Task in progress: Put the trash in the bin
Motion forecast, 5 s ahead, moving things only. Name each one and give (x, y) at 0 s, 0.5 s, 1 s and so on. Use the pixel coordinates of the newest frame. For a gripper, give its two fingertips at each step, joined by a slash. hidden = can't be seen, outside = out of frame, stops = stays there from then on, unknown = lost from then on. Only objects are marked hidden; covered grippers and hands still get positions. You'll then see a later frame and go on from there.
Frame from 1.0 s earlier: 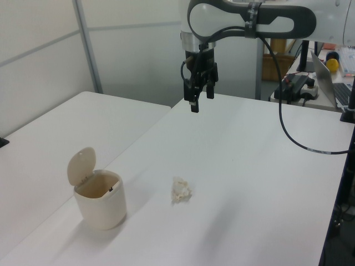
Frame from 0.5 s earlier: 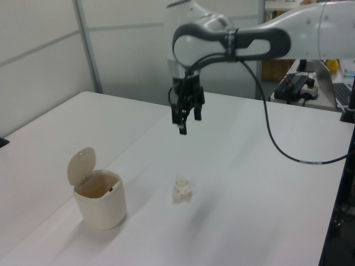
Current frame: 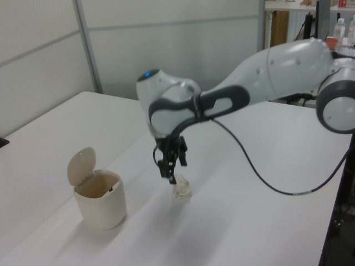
crumpled white tissue: (181, 190) (180, 190) (179, 188) (163, 175) (123, 162) (103, 180) hidden hidden hidden hidden hidden
gripper: (184, 167)/(174, 184) (180, 180)/(175, 188) (177, 182)/(177, 183) (163, 167)/(163, 167) (116, 150)/(116, 151) (86, 169)/(86, 170) (96, 163)/(89, 173) (152, 142)/(140, 158) (189, 113)/(176, 129) (208, 99)/(194, 114) (214, 95)/(200, 109)

